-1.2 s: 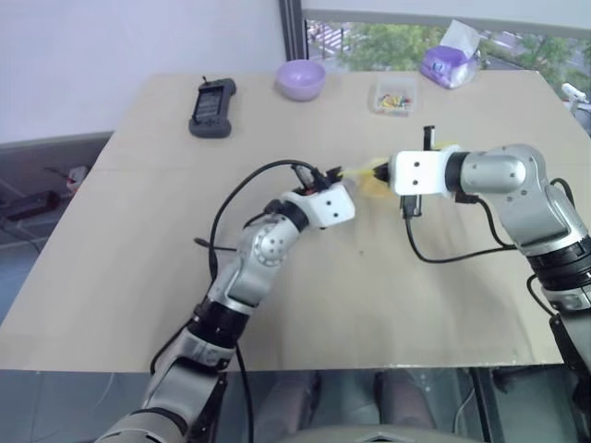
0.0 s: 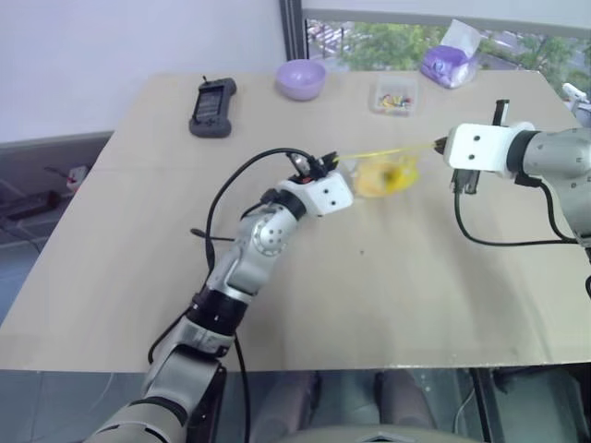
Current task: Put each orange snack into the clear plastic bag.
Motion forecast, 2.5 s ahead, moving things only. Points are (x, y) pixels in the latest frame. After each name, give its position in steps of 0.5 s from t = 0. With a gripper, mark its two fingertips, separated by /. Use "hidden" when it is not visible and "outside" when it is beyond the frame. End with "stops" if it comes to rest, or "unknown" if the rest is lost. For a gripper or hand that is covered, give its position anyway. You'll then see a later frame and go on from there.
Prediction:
clear zip bag with yellow seal: (386, 172) (392, 162) (399, 150) (398, 158) (391, 193) (385, 229)
round orange waffle snack: (375, 178) (382, 170) (391, 159) (392, 162) (390, 190) (389, 218)
left gripper: (336, 153)/(339, 161) (342, 138)/(345, 145) (349, 118)/(352, 127) (342, 139)/(347, 150) (323, 194)/(332, 209) (305, 249)/(318, 269)
right gripper: (434, 148)/(435, 142) (448, 135)/(449, 130) (459, 119)/(460, 114) (469, 145)/(474, 135) (476, 210)/(484, 193) (482, 274)/(495, 251)

